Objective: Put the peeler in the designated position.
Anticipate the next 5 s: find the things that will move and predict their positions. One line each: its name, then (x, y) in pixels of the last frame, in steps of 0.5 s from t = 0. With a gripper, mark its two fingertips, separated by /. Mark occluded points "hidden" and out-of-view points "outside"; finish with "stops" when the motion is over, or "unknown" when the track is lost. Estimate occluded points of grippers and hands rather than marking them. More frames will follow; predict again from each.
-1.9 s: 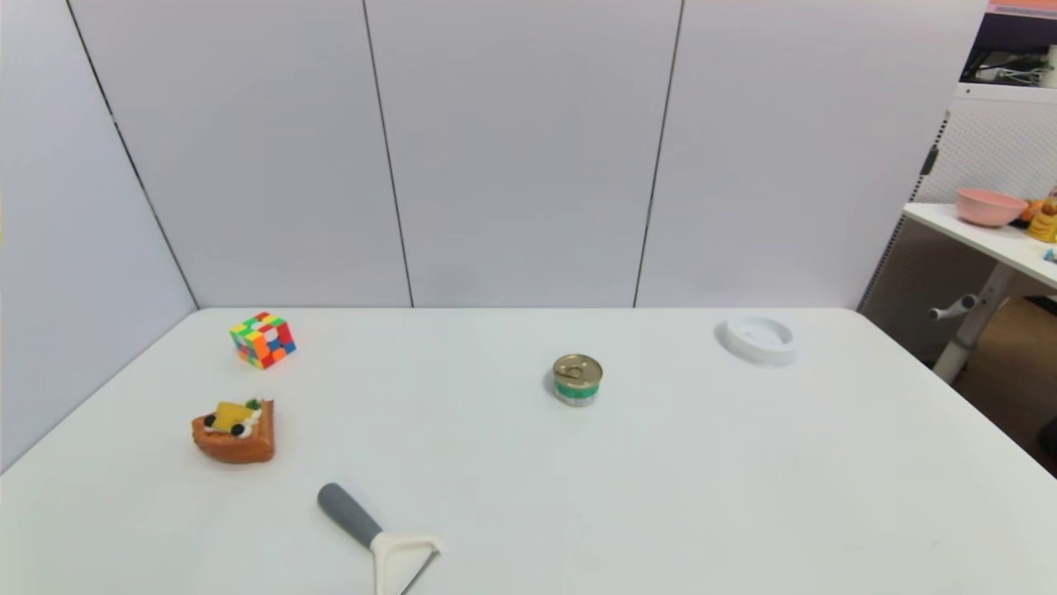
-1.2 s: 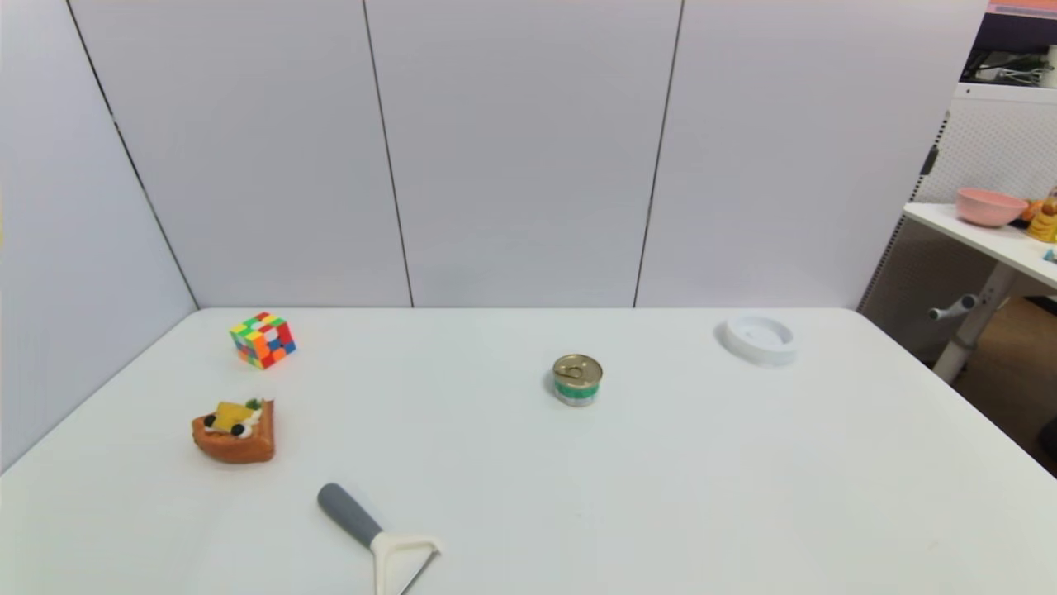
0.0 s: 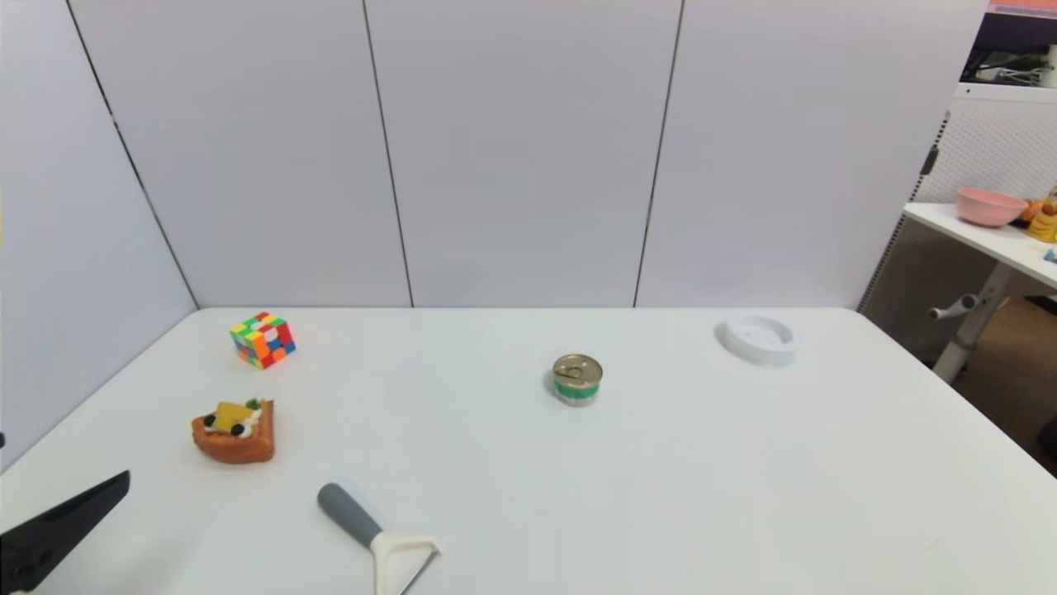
black robot gripper: (3, 438)/(129, 473) (200, 379)/(290, 426) (264, 385)/(360, 426) (286, 435)/(383, 464) (295, 470)/(396, 472) (305, 508)/(401, 488) (308, 530)/(398, 499) (311, 538)/(400, 504) (314, 544)/(401, 507) (323, 541)/(391, 513) (344, 532)/(367, 521)

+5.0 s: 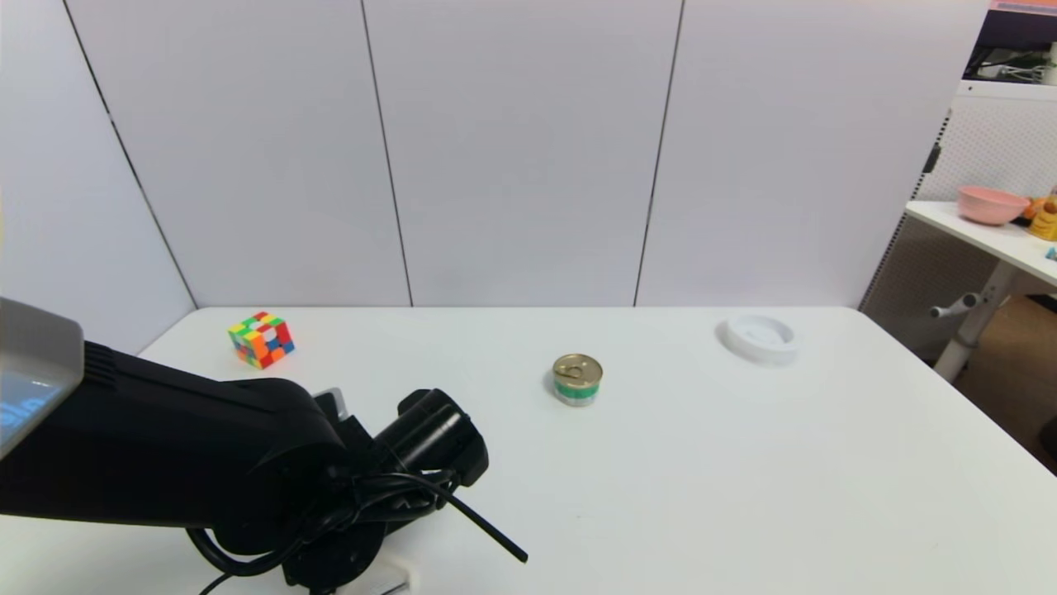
white peeler with gray handle: (365, 549) (344, 496) (314, 403) (274, 333) (244, 321) (230, 327) (225, 335) (226, 337) (228, 340) (232, 354) (237, 371)
black robot gripper: (344, 532)/(367, 521) (323, 481)/(345, 469) (293, 393)/(312, 381) (253, 329)/(270, 319) (225, 317)/(240, 307) (212, 325)/(227, 315) (207, 333)/(222, 323) (208, 336)/(223, 325) (209, 338)/(224, 327) (200, 339)/(225, 316) (187, 340)/(226, 302)

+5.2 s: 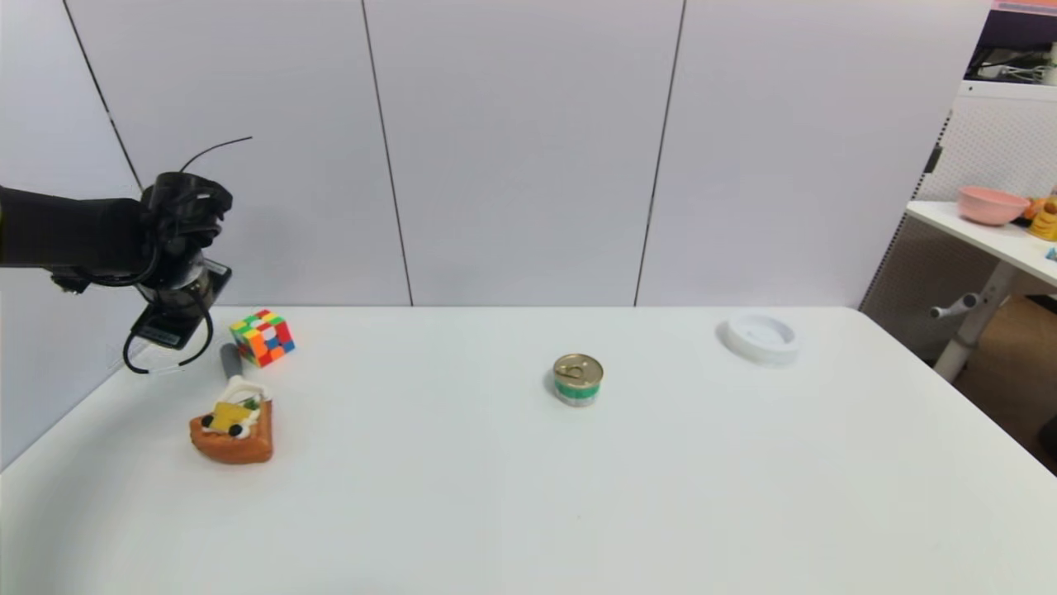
black robot gripper: (182, 340)/(226, 296) (153, 262)/(204, 251) (103, 270)/(171, 275) (19, 399)/(90, 406) outside outside outside outside outside outside outside

